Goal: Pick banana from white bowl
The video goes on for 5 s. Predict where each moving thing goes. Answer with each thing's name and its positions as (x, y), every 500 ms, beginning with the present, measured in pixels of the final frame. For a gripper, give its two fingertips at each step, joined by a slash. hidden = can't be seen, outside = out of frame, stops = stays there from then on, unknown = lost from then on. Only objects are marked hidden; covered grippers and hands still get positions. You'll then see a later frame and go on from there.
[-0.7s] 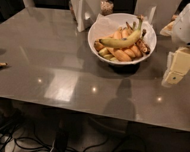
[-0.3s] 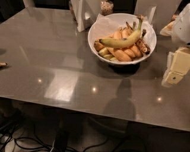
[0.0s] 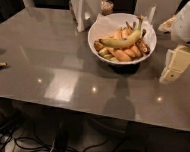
white robot gripper with cream fingers: (163, 82)/(159, 29) (154, 71)/(151, 15) (149, 65)/(145, 7) (146, 62)/(139, 2) (142, 60)/(131, 3) (136, 56)/(124, 10) (128, 47)/(120, 23) (126, 45)/(119, 30) (127, 46)/(119, 29) (127, 47)/(119, 31) (127, 48)/(120, 35)

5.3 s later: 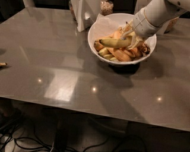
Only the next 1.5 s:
yellow banana with blue sticker: (125, 41) (124, 41) (124, 38) (124, 36)
white robot gripper with cream fingers: (127, 49)/(121, 38) (126, 48)/(121, 37) (128, 45)/(122, 33) (130, 42)/(124, 29)

